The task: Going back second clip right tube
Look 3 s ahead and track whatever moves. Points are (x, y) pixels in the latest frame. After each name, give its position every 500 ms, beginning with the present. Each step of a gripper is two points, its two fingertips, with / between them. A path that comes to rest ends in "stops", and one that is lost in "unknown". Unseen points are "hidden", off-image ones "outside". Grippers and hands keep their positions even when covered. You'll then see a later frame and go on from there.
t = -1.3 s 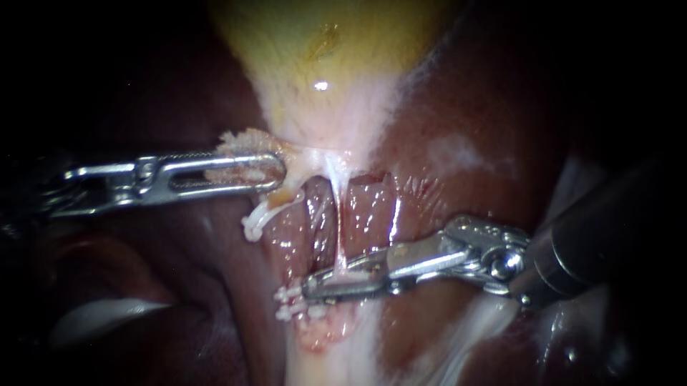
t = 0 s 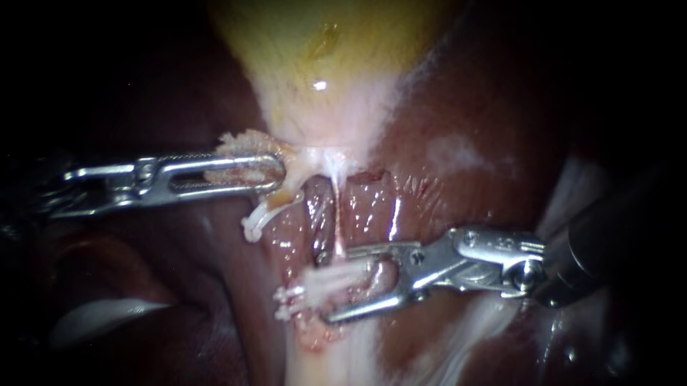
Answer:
white surgical clip: (336, 270) (339, 263) (340, 259) (341, 258) (343, 257) stops
white surgical clip: (264, 218) (264, 218) (264, 218) (264, 218) (272, 218) (286, 220) (302, 222)
white surgical clip: (334, 283) (338, 275) (339, 272) (340, 271) (342, 270) stops
thin reddish tube: (339, 226) (342, 222) (343, 221) (343, 221) (345, 220) (349, 219) (353, 219)
left gripper: (281, 167)/(286, 175) (281, 167)/(286, 175) (281, 167)/(286, 175) (281, 167)/(286, 175) (290, 168)/(295, 176) (305, 168)/(310, 175) (321, 165)/(325, 173)
right gripper: (318, 257)/(323, 318) (322, 245)/(328, 303) (350, 229)/(354, 287) (403, 197)/(408, 263) (421, 190)/(427, 258) (427, 191)/(433, 259) (427, 192)/(433, 261)

